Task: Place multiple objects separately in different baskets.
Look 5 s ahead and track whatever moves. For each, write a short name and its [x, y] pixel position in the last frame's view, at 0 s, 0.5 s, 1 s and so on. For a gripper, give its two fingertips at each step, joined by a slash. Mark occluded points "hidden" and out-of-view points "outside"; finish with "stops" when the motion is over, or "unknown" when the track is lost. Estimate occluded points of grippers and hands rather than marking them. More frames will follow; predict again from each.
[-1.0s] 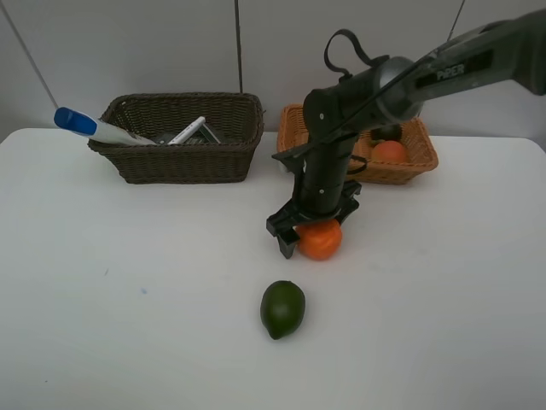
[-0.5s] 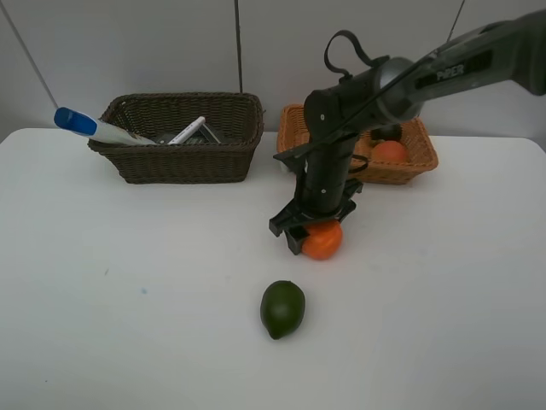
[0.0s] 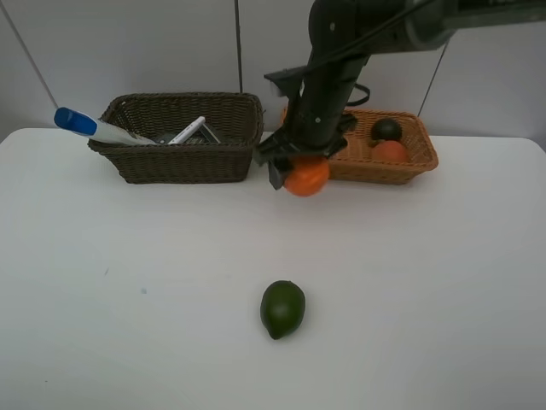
bright orange fruit: [305, 174] [335, 112] [311, 130] [307, 127] stops
green lime: [282, 308] [282, 308] [282, 308] [282, 308] [282, 308] [282, 310] [282, 311] [282, 312] [284, 314] [289, 306] [325, 219]
black robot gripper: [276, 188]/[327, 162] [309, 117]/[355, 106] [315, 126]/[361, 116] [325, 138]/[374, 137] [316, 234]/[383, 221] [294, 271]/[363, 255] [272, 301]/[340, 284] [250, 332]/[317, 313] [254, 336]/[310, 320] [266, 325]/[310, 313] [305, 233]/[344, 225]

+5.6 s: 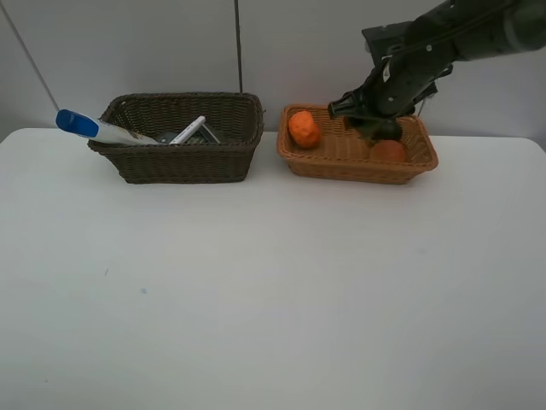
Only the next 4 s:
green lime: [366, 121] [340, 131] [333, 134] stops
black robot gripper: [349, 129]/[383, 127] [356, 128]/[400, 129] [417, 113]/[476, 120] [478, 158]/[527, 167] outside outside outside outside outside

